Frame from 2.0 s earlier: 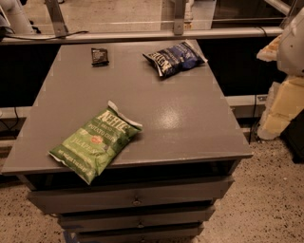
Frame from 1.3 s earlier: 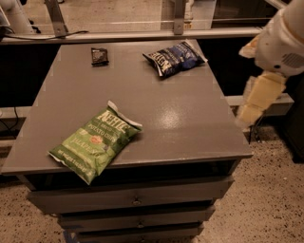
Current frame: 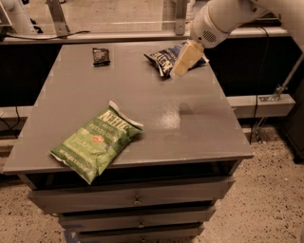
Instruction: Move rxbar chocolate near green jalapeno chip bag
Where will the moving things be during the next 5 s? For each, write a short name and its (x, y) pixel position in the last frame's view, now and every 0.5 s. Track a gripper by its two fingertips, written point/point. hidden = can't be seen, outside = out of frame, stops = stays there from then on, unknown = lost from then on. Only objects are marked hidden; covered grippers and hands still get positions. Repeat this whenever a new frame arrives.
robot gripper: (173, 76)/(187, 28) (161, 74)/(179, 29) (142, 69)/(162, 30) (118, 63)/(140, 31) (95, 56)/(119, 32) (86, 64)/(109, 38) (85, 69)/(106, 43) (88, 71)/(107, 46) (91, 68)/(105, 51) (96, 64)/(102, 56) (100, 60)/(102, 56)

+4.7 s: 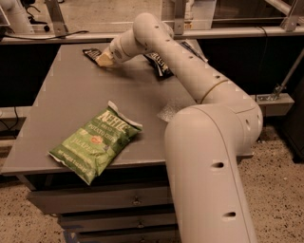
black rxbar chocolate bar: (97, 57) (103, 55) (110, 56) (118, 63) (123, 76) (132, 86) (137, 94) (141, 102) (143, 108) (144, 112) (144, 114)
robot gripper: (98, 62)/(101, 58) (100, 58)/(103, 55) (106, 57)/(109, 54) (114, 62)/(116, 59) (122, 75)/(123, 72) (134, 86)/(133, 82) (143, 95)/(142, 91) (151, 104)/(149, 100) (156, 110)/(154, 106) (159, 114)/(156, 109) (160, 115)/(155, 109)

